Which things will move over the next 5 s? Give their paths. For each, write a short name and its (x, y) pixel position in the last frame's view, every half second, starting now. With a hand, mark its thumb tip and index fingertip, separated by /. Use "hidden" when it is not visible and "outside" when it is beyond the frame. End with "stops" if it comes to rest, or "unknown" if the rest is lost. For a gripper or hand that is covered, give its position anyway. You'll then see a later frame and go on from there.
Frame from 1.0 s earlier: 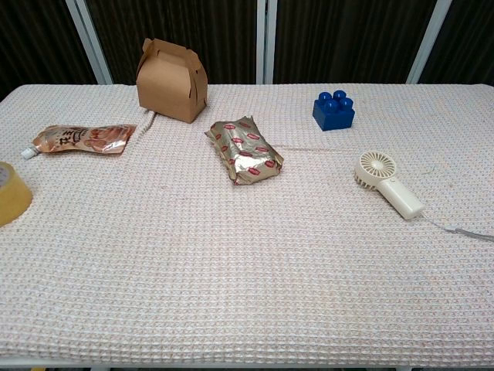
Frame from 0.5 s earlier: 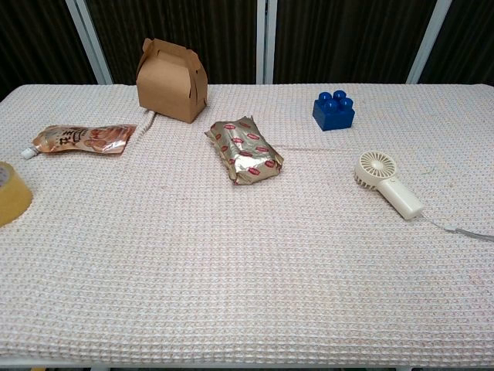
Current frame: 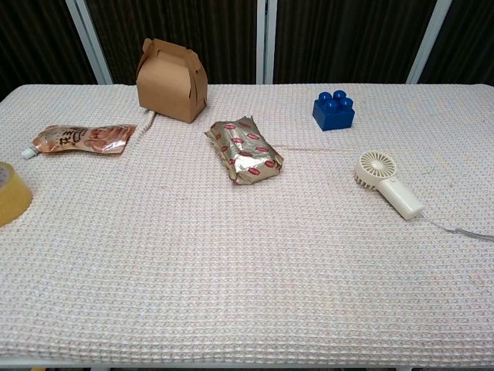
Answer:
robot hand: outside outside (487, 154)/(469, 120) (456, 197)/(415, 165) (438, 199)/(397, 169) (434, 202)/(394, 174) (432, 203)/(391, 175) (431, 205)/(391, 177) (432, 205)/(393, 177) outside outside

